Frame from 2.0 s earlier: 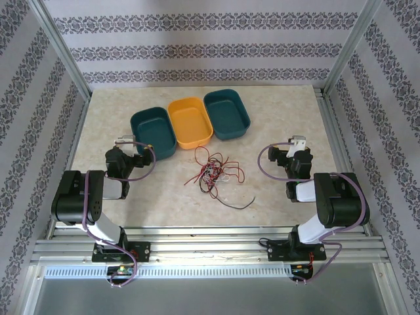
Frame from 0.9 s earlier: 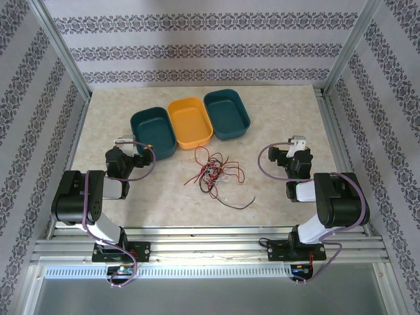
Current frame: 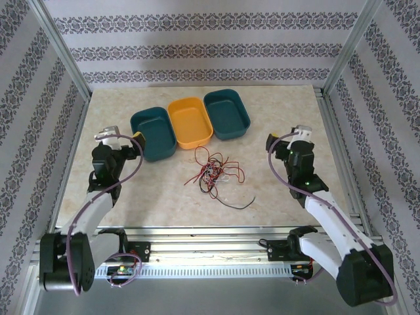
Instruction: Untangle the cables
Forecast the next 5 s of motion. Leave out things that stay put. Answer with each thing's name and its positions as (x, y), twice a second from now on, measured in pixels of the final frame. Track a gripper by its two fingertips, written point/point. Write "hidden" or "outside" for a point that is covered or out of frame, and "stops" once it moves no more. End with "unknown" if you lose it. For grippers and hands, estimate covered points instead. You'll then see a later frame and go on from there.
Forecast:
red cable: (227, 172) (227, 172) (227, 172) (227, 172) (227, 172) (227, 171) (228, 171) (237, 162) (251, 153) (271, 146) (271, 132)
robot's left gripper: (116, 137)/(138, 133) (160, 158)/(180, 157) (188, 170)/(205, 173) (198, 175)/(209, 178) (202, 179)/(203, 179) (201, 175)/(201, 175) (198, 174)/(199, 174) (197, 176)/(197, 176) (196, 177)/(196, 177) stops
robot's right gripper: (275, 135)/(299, 140) (254, 162)/(269, 165) (241, 165)/(253, 167) (237, 169)/(249, 171) (234, 175)/(244, 176) (236, 175)/(243, 176) (241, 173)/(241, 173) (254, 162)/(254, 162) (270, 154)/(270, 154) (291, 143)/(291, 143) (297, 126)/(297, 126)

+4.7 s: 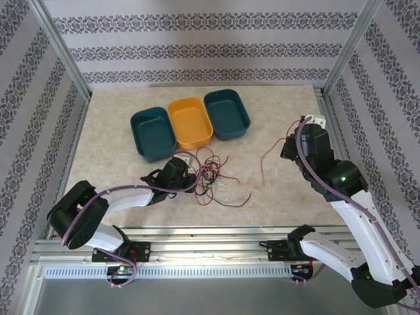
red cable: (280, 143) (264, 124) (245, 89) (232, 85) (223, 110) (223, 118) (225, 120) stops
robot's left gripper: (195, 180)/(195, 180) (193, 180)/(196, 180) (185, 174)/(194, 175) (176, 171)/(193, 171) (170, 172)/(191, 172) (168, 174)/(189, 173) (167, 175)/(189, 174) (167, 176)/(189, 175) (167, 176)/(189, 176) (171, 177)/(192, 176) (162, 179)/(182, 174)
robot's right gripper: (295, 137)/(295, 137) (286, 116)/(286, 116) (261, 76)/(261, 76) (242, 61)/(242, 61) (232, 85)/(232, 85) (229, 99)/(229, 99) (229, 115)/(229, 115) (219, 112)/(228, 110) (224, 108)/(233, 107) (230, 146)/(239, 146) (205, 181)/(213, 179)

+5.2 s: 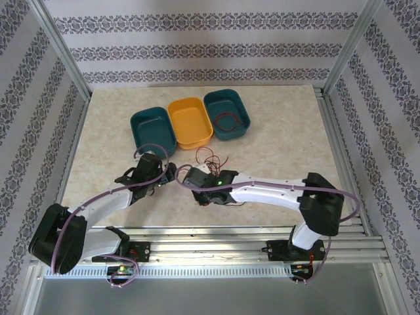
red cable: (204, 184) (204, 184) (203, 181) (201, 178) (201, 173) (207, 161) (213, 149) (222, 131) (244, 104) (247, 86) (248, 72)
robot's left gripper: (153, 178)/(173, 170) (145, 181)/(164, 171) (144, 184)/(163, 173) (144, 184)/(163, 174) (149, 182)/(168, 174) (156, 179)/(174, 172) (171, 179)/(187, 177) (192, 194)/(201, 194) (205, 185)/(212, 185) (189, 171)/(206, 171) (161, 172)/(181, 171)
robot's right gripper: (200, 194)/(207, 191) (198, 204)/(204, 200) (198, 206)/(203, 204) (198, 202)/(198, 202) (195, 188)/(195, 188) (203, 170)/(203, 170) (214, 156)/(214, 156) (223, 139)/(223, 139) (240, 115)/(240, 115) (246, 87)/(246, 87) (239, 70)/(239, 70)

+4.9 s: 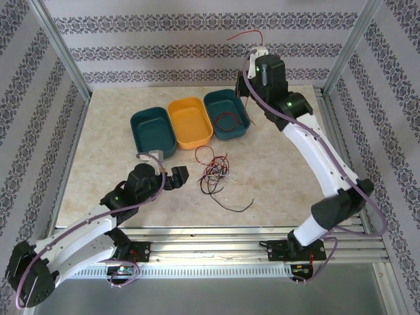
red cable: (250, 71) (242, 74) (233, 78) (228, 85) (228, 97) (228, 108) (228, 112) stops
robot's left gripper: (166, 169)/(186, 168) (153, 175)/(174, 174) (152, 176)/(173, 174) (152, 178)/(174, 176) (153, 178)/(175, 176) (154, 177)/(176, 176) (154, 177)/(176, 176) (155, 177)/(176, 176) (155, 177)/(176, 176) (156, 177)/(178, 176) (163, 178)/(184, 178)
robot's right gripper: (242, 75)/(242, 75) (227, 59)/(227, 59) (220, 67)/(220, 67) (220, 85)/(220, 85) (225, 103)/(225, 103) (229, 113)/(229, 113) (226, 116)/(226, 116) (223, 120)/(223, 120) (219, 121)/(225, 121) (224, 107)/(231, 107) (221, 138)/(227, 137)

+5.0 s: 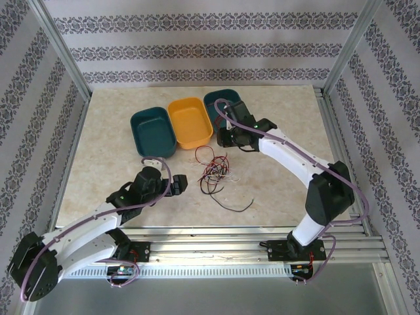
tangled cable bundle: (215, 175) (215, 175) (215, 175) (215, 175) (215, 175) (215, 175) (214, 171) (213, 168) (212, 166) (209, 165) (205, 169)
red cable: (215, 169) (215, 169) (215, 169) (215, 169) (215, 169) (216, 168) (215, 164) (214, 160) (213, 156) (212, 153) (214, 146)
robot's left gripper: (163, 178)/(184, 178) (171, 182)/(191, 181) (171, 181)/(191, 181) (171, 181)/(191, 181) (171, 181)/(191, 181) (171, 181)/(191, 181) (171, 181)/(191, 180) (177, 180)/(196, 180) (190, 167)/(207, 168) (193, 161)/(208, 161) (192, 169)/(203, 169)
robot's right gripper: (221, 138)/(227, 138) (217, 158)/(222, 156) (216, 164)/(221, 161) (216, 163)/(221, 161) (216, 164)/(221, 162) (218, 165)/(219, 164) (218, 158)/(218, 158) (217, 152)/(217, 152) (213, 148)/(213, 148) (211, 146)/(211, 146) (220, 136)/(220, 136)

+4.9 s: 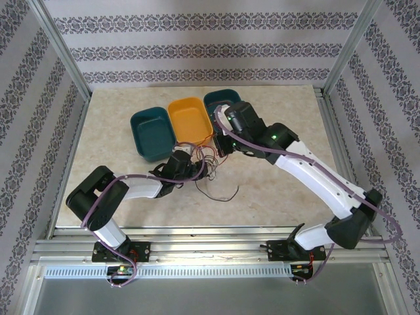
red cable: (211, 148) (223, 138) (240, 125) (258, 112) (248, 107) (232, 107) (229, 107) (230, 109) (231, 112) (230, 118) (228, 121)
robot's left gripper: (193, 167)/(205, 166) (193, 171)/(203, 170) (193, 166)/(199, 166) (191, 169)/(197, 168) (183, 164)/(203, 163) (166, 166)/(187, 165) (152, 174)/(173, 172) stops
robot's right gripper: (216, 140)/(216, 140) (240, 122)/(240, 122) (259, 113)/(259, 113) (287, 102)/(287, 102) (265, 97)/(265, 97) (245, 89)/(245, 89) (239, 86)/(239, 86) (241, 91)/(241, 91) (241, 96)/(241, 96) (234, 109)/(234, 109) (230, 113)/(230, 113)

